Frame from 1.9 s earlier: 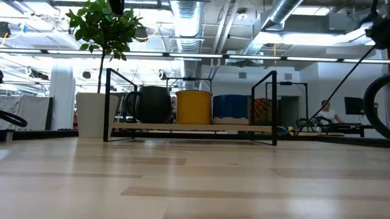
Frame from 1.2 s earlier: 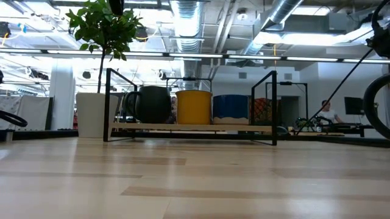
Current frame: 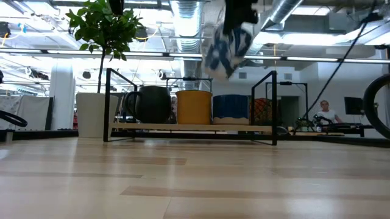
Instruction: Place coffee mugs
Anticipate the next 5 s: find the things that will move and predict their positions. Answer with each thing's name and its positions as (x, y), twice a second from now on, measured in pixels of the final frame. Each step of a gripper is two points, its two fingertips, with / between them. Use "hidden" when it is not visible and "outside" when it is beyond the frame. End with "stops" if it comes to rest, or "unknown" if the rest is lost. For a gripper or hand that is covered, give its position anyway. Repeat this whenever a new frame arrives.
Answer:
white mug with blue flowers: (227, 52) (234, 85) (236, 97) (236, 100) (236, 101) stops
robot's right gripper: (227, 34)/(228, 35) (234, 79)/(234, 79) (239, 87)/(239, 87) (240, 87)/(240, 87) (240, 88)/(240, 88) (239, 88)/(240, 88) (238, 87)/(241, 88) (241, 69)/(243, 71) (254, 34)/(256, 42) (242, 9)/(246, 24) (236, 0)/(240, 16)

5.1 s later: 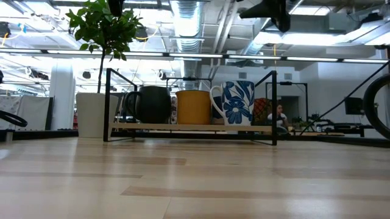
dark grey rounded mug: hidden hidden hidden hidden (188, 64) (189, 71) (190, 81) (192, 89) (193, 91) (194, 92) (197, 101)
robot's right gripper: outside/(240, 16) (389, 20)/outside outside outside (210, 61)/(211, 62) (200, 89)/(201, 89) (204, 91)/(205, 91) (202, 91)/(205, 91) (202, 91)/(205, 92) (202, 92)/(205, 92) (199, 90)/(207, 91)

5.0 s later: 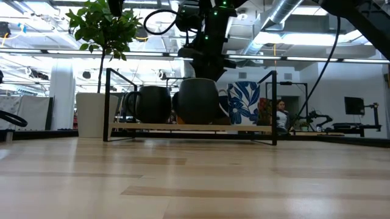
beige mug with white flowers and lettering: hidden hidden hidden hidden hidden hidden hidden hidden (325, 120) (277, 120) (218, 120)
robot's right gripper: (199, 90)/(207, 91) (200, 81)/(208, 82) (223, 46)/(227, 50) outside/(258, 14) outside outside outside outside (333, 122)/(338, 124) (197, 91)/(203, 100) (240, 77)/(247, 83)

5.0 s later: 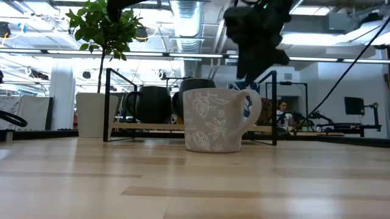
beige mug with white flowers and lettering: (218, 120) (219, 119) (215, 119) (187, 117) (182, 117) (177, 116) (156, 106) (140, 75) (144, 94) (145, 102) (145, 103)
robot's left gripper: outside outside outside outside (154, 42)/(155, 30) (154, 106)/(162, 100) (136, 112)/(137, 111) (128, 74)/(128, 74) (136, 93)/(136, 93) (135, 91)/(138, 91) (156, 51)/(159, 48)
robot's right gripper: (240, 77)/(247, 83) (231, 116)/(241, 120) (216, 107)/(223, 111) (182, 77)/(192, 90) (260, 66)/(268, 68) (261, 72)/(269, 73) (263, 80)/(270, 80) (262, 79)/(269, 79) (260, 78)/(267, 78) (254, 76)/(262, 77) (256, 71)/(263, 72)

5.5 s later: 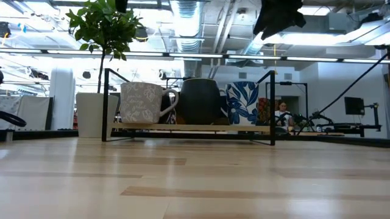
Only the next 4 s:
robot's left gripper: outside outside (111, 6)/(111, 6) (108, 28)/(108, 28) (104, 70)/(104, 70) (101, 80)/(101, 80) stops
robot's right gripper: (254, 35)/(261, 40) (253, 32)/(260, 39) (254, 29)/(258, 35) (270, 18)/(270, 18) (279, 17)/(279, 17) (307, 47)/(307, 47) (311, 53)/(310, 54) stops

